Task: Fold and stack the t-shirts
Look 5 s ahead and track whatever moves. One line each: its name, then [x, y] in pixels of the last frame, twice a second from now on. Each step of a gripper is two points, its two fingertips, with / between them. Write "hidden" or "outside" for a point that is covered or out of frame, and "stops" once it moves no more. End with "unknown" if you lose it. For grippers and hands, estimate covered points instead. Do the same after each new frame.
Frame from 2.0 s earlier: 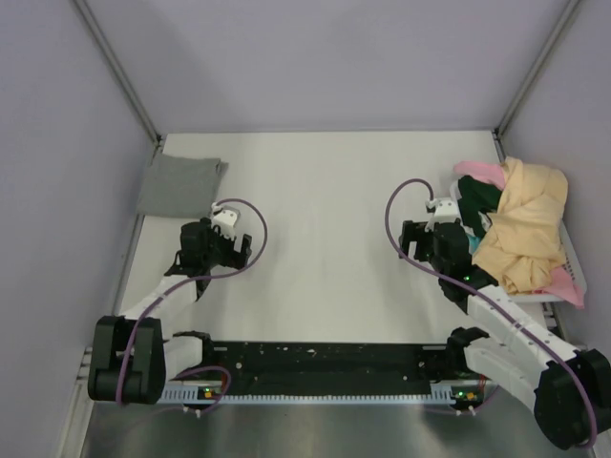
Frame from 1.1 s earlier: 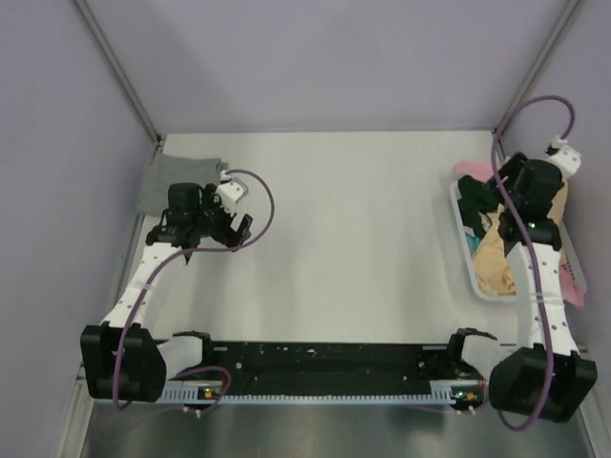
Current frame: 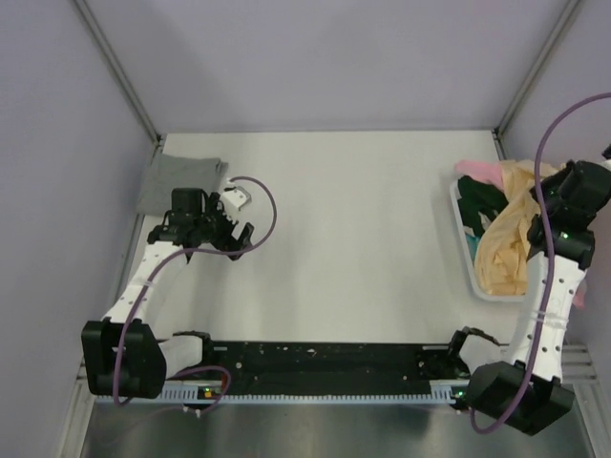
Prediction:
pale yellow t-shirt: [520, 225] [412, 174] [335, 213] [327, 246] [331, 252] [327, 238] [344, 230] [348, 249] [351, 254] stops
robot's left gripper: [230, 225]/[251, 246] [222, 225]/[245, 243] [196, 225]/[224, 237] [209, 236]/[226, 249] [227, 286]/[236, 305] [221, 276]/[221, 276] [153, 182]/[153, 182] [188, 225]/[188, 225] [221, 277]/[226, 293] [212, 294]/[218, 312] [216, 291]/[222, 308]
robot's right gripper: [548, 178]/[549, 179] [441, 95]/[442, 95] [355, 138]/[355, 138] [377, 216]/[397, 215] [378, 280]/[404, 277] [391, 274]/[392, 274] [463, 182]/[463, 182] [436, 201]/[437, 201] [385, 194]/[410, 194] [406, 257]/[428, 258] [407, 273]/[408, 273]

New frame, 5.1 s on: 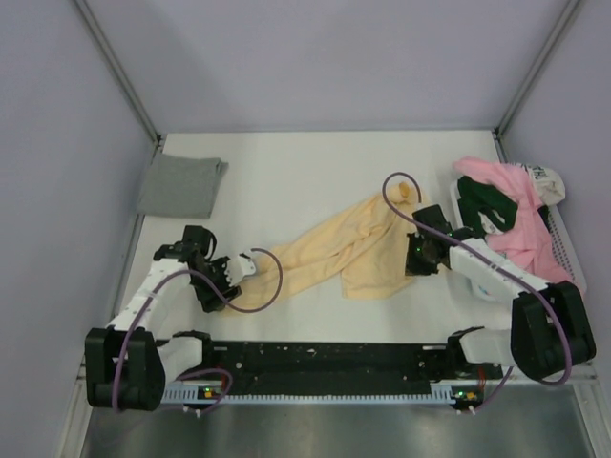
pale yellow t-shirt: [351, 255] [347, 252] [355, 242] [391, 243] [376, 251] [341, 241] [338, 240] [337, 237] [333, 225] stops
robot's left gripper: [217, 292]/[222, 309] [219, 290]/[219, 291] [198, 238]/[198, 238] [159, 201]/[159, 201] [205, 210]/[205, 210] [217, 178]/[238, 194] [215, 245]/[221, 271] [213, 267]/[214, 275] [219, 278]/[219, 278] [221, 278]/[221, 278] [208, 255]/[208, 255]
robot's right gripper: [407, 272]/[407, 272] [413, 245]/[413, 245] [445, 188]/[445, 188] [567, 172]/[568, 171] [436, 52]/[437, 52] [385, 126]/[409, 130] [396, 228]/[420, 230] [400, 251]/[410, 252] [392, 215]/[416, 218] [399, 306]/[416, 310] [404, 260]/[405, 260]

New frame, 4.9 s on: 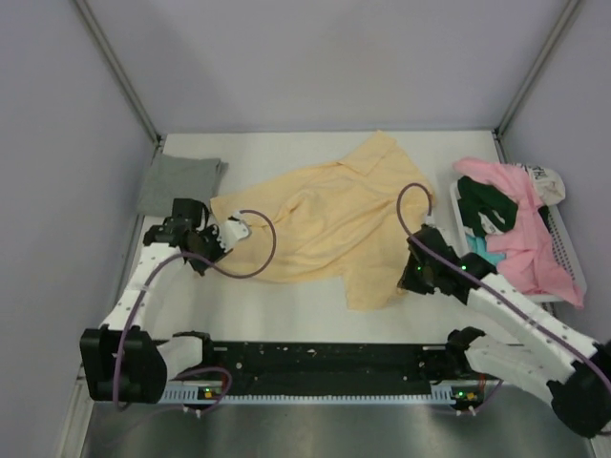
pale yellow t-shirt: [332, 220] [344, 229] [326, 238] [320, 112] [324, 196] [301, 266] [301, 272] [301, 272] [301, 272] [315, 261] [317, 260]
robot's left gripper: [212, 265]/[212, 265] [178, 237]/[178, 237] [194, 221]/[194, 221] [161, 81]/[161, 81] [188, 214]/[188, 214] [182, 320]/[182, 320] [184, 249]/[194, 269] [215, 208]/[227, 217] [218, 205]/[230, 213] [217, 201]/[228, 209] [215, 198]/[227, 205]
robot's right gripper: [399, 283]/[400, 283] [466, 251]/[467, 251] [420, 175]/[421, 176] [489, 20]/[490, 21] [455, 210]/[456, 211] [416, 324]/[416, 324] [407, 254]/[426, 259] [368, 207]/[388, 205] [371, 210]/[371, 210] [428, 200]/[428, 200] [431, 202]/[444, 204]

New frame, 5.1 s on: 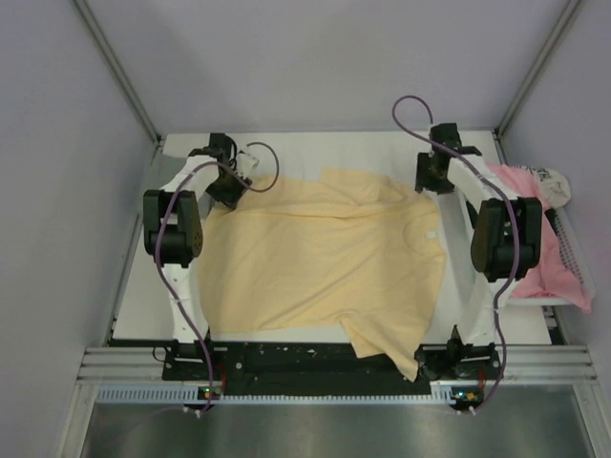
pale yellow t-shirt: [318, 260] [318, 260] [318, 260] [323, 251] stops
robot's left gripper: [221, 201]/[234, 209] [223, 166]/[240, 180] [230, 180]/[240, 190] [228, 182]/[228, 182] [226, 161]/[231, 165] [223, 153]/[238, 171] [208, 300]/[212, 322] [193, 311]/[195, 334] [197, 315]/[197, 315] [199, 306]/[199, 306] [198, 304]/[198, 304]
robot's right gripper: [418, 191]/[435, 192] [345, 171]/[364, 159] [346, 182]/[355, 177] [375, 165]/[375, 165] [397, 152]/[398, 153] [373, 154]/[396, 144] [382, 322]/[381, 296] [394, 352]/[383, 327] [408, 353]/[392, 328] [355, 327]/[362, 303] [382, 352]/[409, 337]

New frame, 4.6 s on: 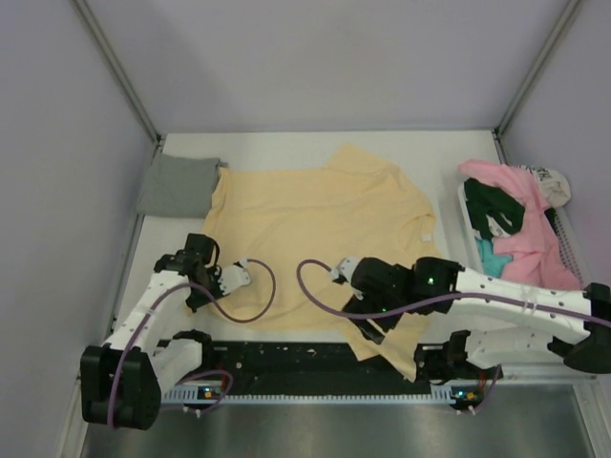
pale yellow t-shirt: [323, 248] [323, 248] [322, 246] [322, 230] [322, 221] [322, 219] [322, 218] [322, 218] [322, 218] [321, 230] [318, 252]
robot's left gripper: [199, 304]/[199, 304] [198, 305]/[198, 305] [198, 300]/[198, 300] [210, 266]/[210, 266] [207, 250]/[207, 250] [204, 239]/[206, 241] [181, 193]/[191, 200] [200, 238]/[209, 255] [206, 260]/[212, 276] [191, 265]/[191, 265] [177, 293]/[182, 303]
robot's right gripper: [366, 335]/[381, 313] [378, 356]/[405, 343] [395, 345]/[395, 345] [403, 247]/[403, 247] [403, 220]/[404, 219] [403, 215]/[403, 215] [391, 196]/[400, 193] [402, 203]/[436, 208] [427, 260]/[439, 266] [438, 270]/[439, 271] [436, 315]/[439, 318]

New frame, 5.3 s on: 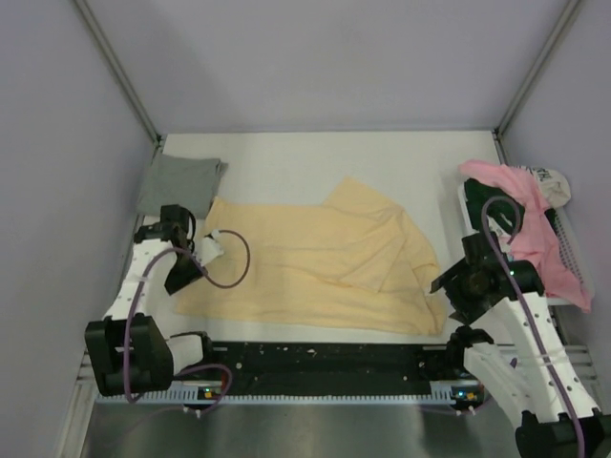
robot's left gripper: [162, 276]/[172, 292] [318, 249]/[318, 262] [379, 279]/[377, 293] [376, 288]/[375, 292] [374, 289]/[374, 289] [360, 251]/[360, 251] [342, 237]/[342, 237] [323, 214]/[332, 231] [237, 228]/[248, 244] [191, 188]/[208, 198] [208, 183]/[221, 196]
robot's right gripper: [434, 292]/[451, 314] [413, 290]/[413, 290] [412, 296]/[412, 297] [413, 296]/[413, 296] [414, 295]/[414, 296] [414, 295]/[414, 295] [414, 295]/[415, 295] [421, 272]/[437, 285] [421, 259]/[436, 268] [365, 159]/[390, 163] [339, 184]/[361, 182]

